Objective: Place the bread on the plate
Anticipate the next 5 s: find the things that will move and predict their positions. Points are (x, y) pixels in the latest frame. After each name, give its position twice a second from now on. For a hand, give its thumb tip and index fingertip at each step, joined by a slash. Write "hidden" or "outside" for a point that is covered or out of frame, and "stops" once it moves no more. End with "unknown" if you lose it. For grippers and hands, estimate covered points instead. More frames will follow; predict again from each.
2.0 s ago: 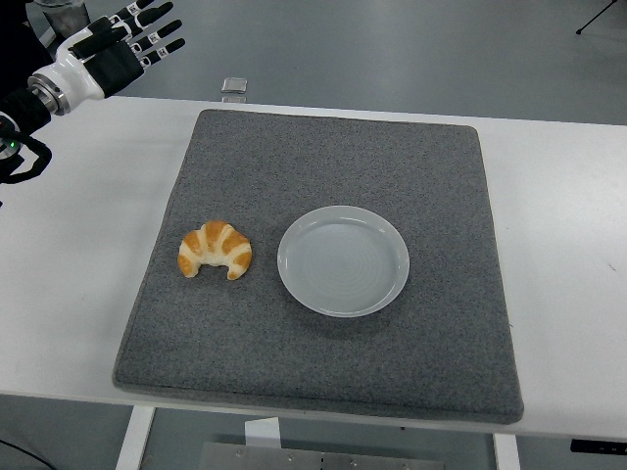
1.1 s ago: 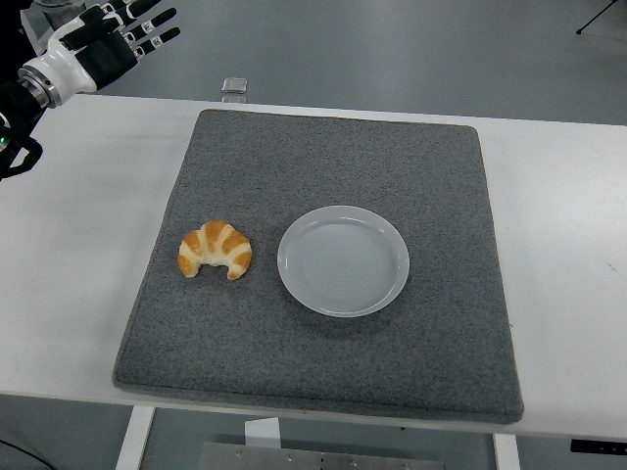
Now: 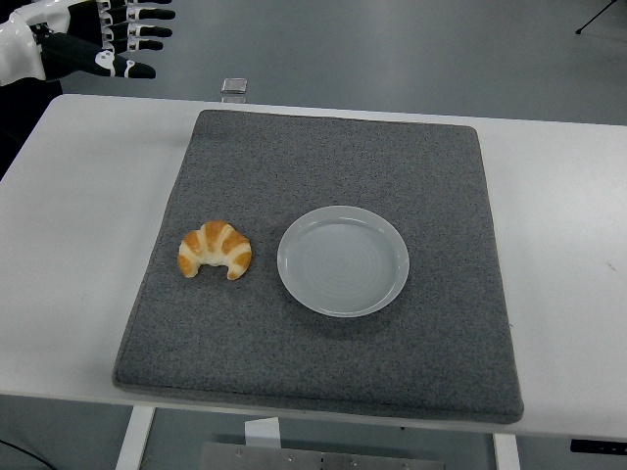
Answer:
croissant: (215, 248) (215, 248) (215, 248) (215, 248) (215, 248) (215, 248) (216, 249) (215, 249) (213, 248) (198, 217) (167, 117)
black and white robot hand: (155, 73)/(171, 0) (141, 110)/(172, 25) (127, 156)/(174, 69) (145, 217)/(192, 137) (186, 251)/(228, 176) (205, 267)/(243, 196) (212, 271)/(248, 201) (211, 275)/(248, 213) (216, 266)/(242, 231) (201, 235)/(227, 204) (171, 138)/(197, 102)

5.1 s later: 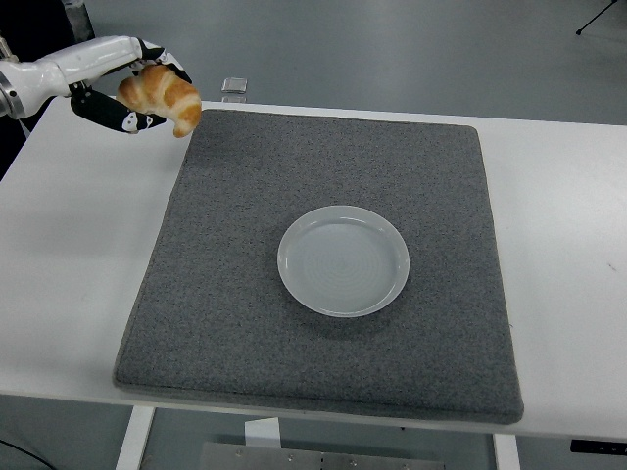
croissant: (161, 98) (204, 61) (284, 74) (325, 128) (341, 211) (341, 248) stops
black and white robot hand: (166, 119)/(192, 82) (207, 86)/(238, 45) (284, 99)/(322, 60) (323, 149)/(363, 116) (337, 225)/(375, 203) (338, 262)/(372, 243) (337, 265)/(370, 245) (333, 269)/(381, 227) (330, 251)/(386, 182) (305, 169)/(343, 84) (245, 87)/(258, 10)

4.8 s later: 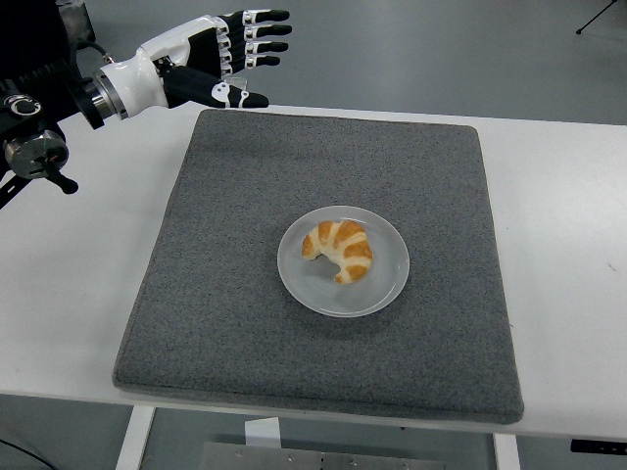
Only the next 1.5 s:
black and white robot hand: (268, 102)/(289, 15) (214, 67)/(217, 5) (187, 50)/(187, 17) (171, 47)/(171, 26)

